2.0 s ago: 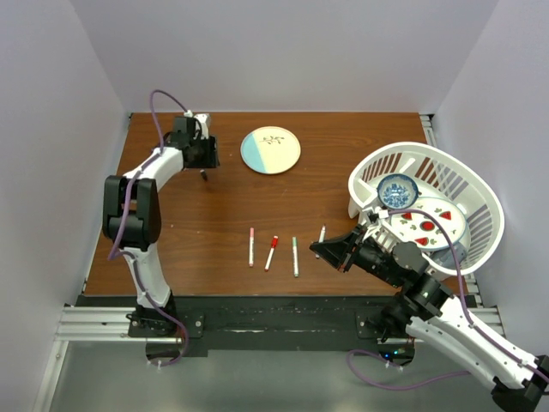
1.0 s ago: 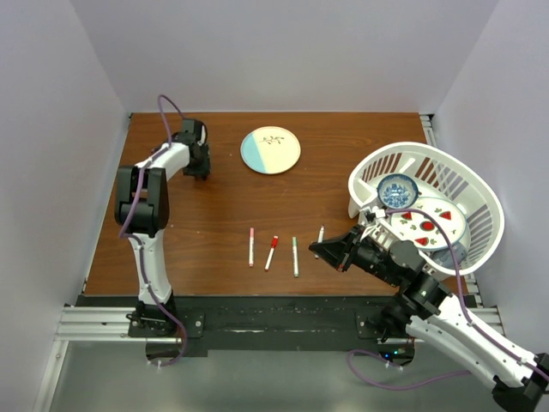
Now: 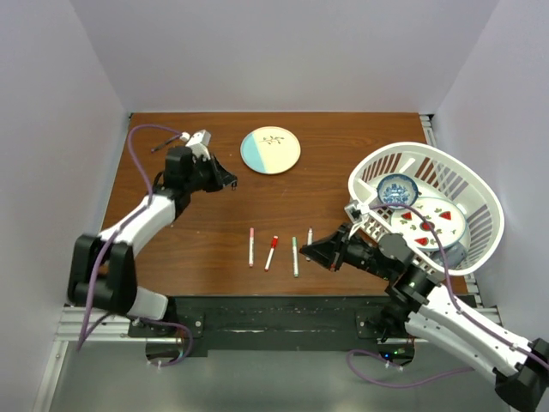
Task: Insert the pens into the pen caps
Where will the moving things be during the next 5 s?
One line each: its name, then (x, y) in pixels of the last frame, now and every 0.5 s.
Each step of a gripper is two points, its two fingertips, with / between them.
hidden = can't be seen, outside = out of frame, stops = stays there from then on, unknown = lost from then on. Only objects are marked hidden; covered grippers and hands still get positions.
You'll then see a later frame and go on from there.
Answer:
black pen cap: (234, 185) (255, 207) (250, 215) (250, 218) (250, 222) (249, 226) (247, 229) (246, 231) (246, 233) (248, 224) (252, 220)
white marker with black tip: (309, 245) (275, 254) (257, 248) (254, 245) (253, 243) (252, 244) (251, 246) (250, 248) (250, 249) (255, 240) (257, 235)
robot's left gripper: (234, 177)/(234, 177) (253, 196)/(253, 196) (248, 205)/(248, 205) (248, 208)/(248, 208) (248, 211)/(248, 211) (248, 218)/(248, 218) (250, 224)/(251, 231) (253, 218)/(254, 221) (254, 224)/(254, 224) (254, 213)/(254, 214) (266, 205)/(267, 205)
robot's right gripper: (300, 249)/(301, 249) (268, 260)/(268, 259) (249, 255)/(249, 254) (246, 251)/(246, 250) (245, 249)/(245, 249) (245, 250)/(245, 249) (243, 252)/(244, 252) (243, 255)/(243, 255) (246, 254)/(246, 253) (248, 242)/(248, 241) (264, 238)/(268, 233)

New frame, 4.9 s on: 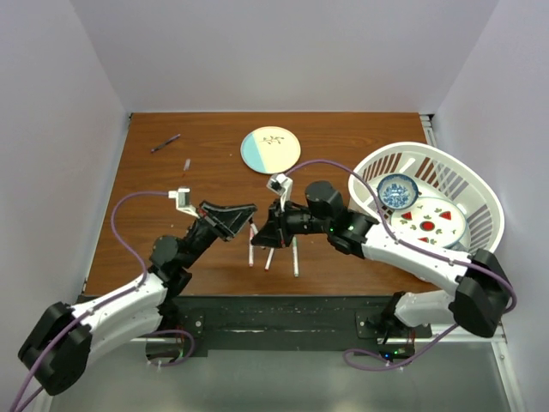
black pen cap: (250, 218) (257, 224) (263, 230) (271, 234) (273, 233) (273, 233) (273, 233) (273, 233) (273, 233) (273, 233) hidden
white marker with black tip: (256, 233) (260, 239) (263, 244) (267, 247) stops
purple pen: (166, 143) (166, 143) (166, 143) (166, 143) (166, 143) (166, 143) (166, 143) (166, 143) hidden (178, 148) (201, 162)
robot's left gripper: (256, 207)/(257, 208) (273, 213)/(274, 213) (268, 228)/(270, 229) (258, 222)/(276, 224) (200, 144)/(223, 138) (160, 131)/(178, 122) (157, 127)/(176, 122) (157, 141)/(174, 138) (157, 146)/(167, 144) (168, 150)/(168, 150) (209, 135)/(209, 135)
robot's right gripper: (252, 239)/(253, 238) (299, 262)/(312, 246) (311, 260)/(327, 245) (316, 260)/(333, 245) (320, 259)/(336, 243) (326, 256)/(341, 241) (329, 252)/(346, 238) (332, 249)/(349, 235) (346, 250)/(360, 235) (347, 251)/(361, 236) (316, 237)/(330, 227)

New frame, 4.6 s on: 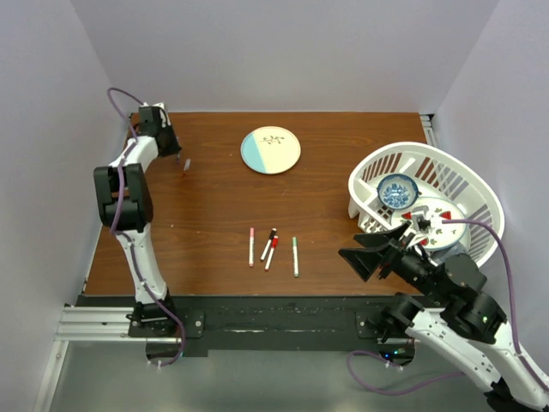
purple pen: (178, 148) (210, 167) (242, 186) (262, 198) (262, 197) (302, 202) (335, 211) (334, 210) (329, 211) stops
robot's left gripper: (177, 150)/(177, 150) (232, 158)/(232, 158) (259, 197)/(259, 197) (260, 202)/(260, 202) (258, 201)/(261, 204) (229, 166)/(250, 166) (179, 148)/(202, 146) (171, 162)/(190, 163) (178, 163)/(192, 164) (185, 163)/(191, 163) (193, 170)/(193, 170)
robot's right gripper: (339, 248)/(353, 235) (297, 232)/(309, 224) (258, 225)/(267, 221) (244, 224)/(247, 220) (248, 220)/(248, 219) (281, 223)/(282, 222) (316, 229)/(317, 228) (315, 230)/(316, 230) (310, 229)/(311, 229) (311, 229)/(312, 228) (309, 233)/(310, 232)

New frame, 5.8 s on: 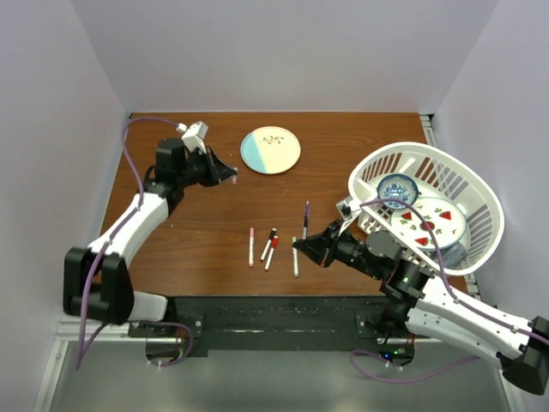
purple pen: (305, 222) (275, 241) (260, 247) (257, 245) (255, 244) (255, 243) (255, 241) (257, 239) (259, 242) (256, 240) (253, 232)
translucent pen cap: (235, 175) (255, 209) (251, 213) (252, 217) (252, 220) (252, 222) (252, 220) (255, 216) (255, 219) (250, 220) (243, 212)
robot's left gripper: (233, 172)/(233, 172) (252, 206)/(252, 206) (248, 210)/(248, 210) (248, 210)/(248, 211) (250, 217)/(250, 217) (250, 222)/(250, 222) (255, 228)/(256, 236) (257, 210)/(261, 219) (263, 212)/(263, 212) (258, 222)/(258, 222) (251, 210)/(251, 210)
robot's right gripper: (294, 243)/(295, 243) (268, 264)/(269, 263) (255, 271)/(255, 271) (250, 270)/(251, 270) (249, 267)/(250, 267) (251, 267)/(251, 266) (250, 261)/(251, 260) (251, 263)/(251, 262) (254, 263)/(254, 262) (255, 264)/(256, 263) (255, 250)/(256, 249)

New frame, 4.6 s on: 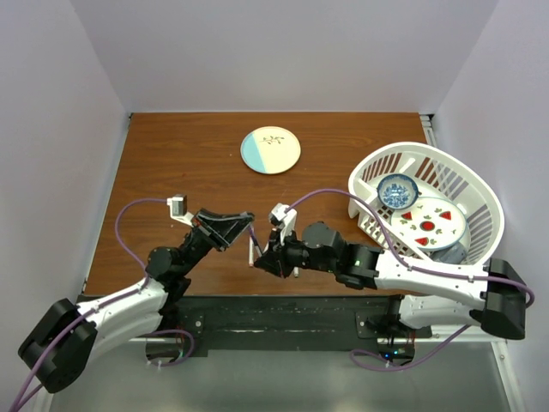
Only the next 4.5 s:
purple pen: (255, 239) (252, 229) (253, 226) (266, 228) (264, 216) (249, 227) (238, 247) stops
translucent pen cap: (247, 219) (241, 209) (240, 205) (254, 210) (258, 193) hidden hidden (237, 232) hidden hidden
robot's left gripper: (255, 218)/(255, 219) (249, 207)/(249, 207) (252, 205)/(252, 205) (263, 209)/(263, 209) (271, 203)/(271, 203) (247, 205)/(248, 205) (236, 227)/(240, 227) (233, 206)/(259, 208) (240, 209)/(257, 223) (243, 208)/(259, 224)
robot's right gripper: (255, 260)/(256, 258) (254, 247)/(255, 245) (258, 246)/(258, 245) (272, 249)/(273, 249) (277, 228)/(288, 211) (305, 244)/(319, 227) (307, 244)/(324, 230) (316, 238)/(336, 227) (319, 222)/(344, 220) (318, 220)/(343, 217)

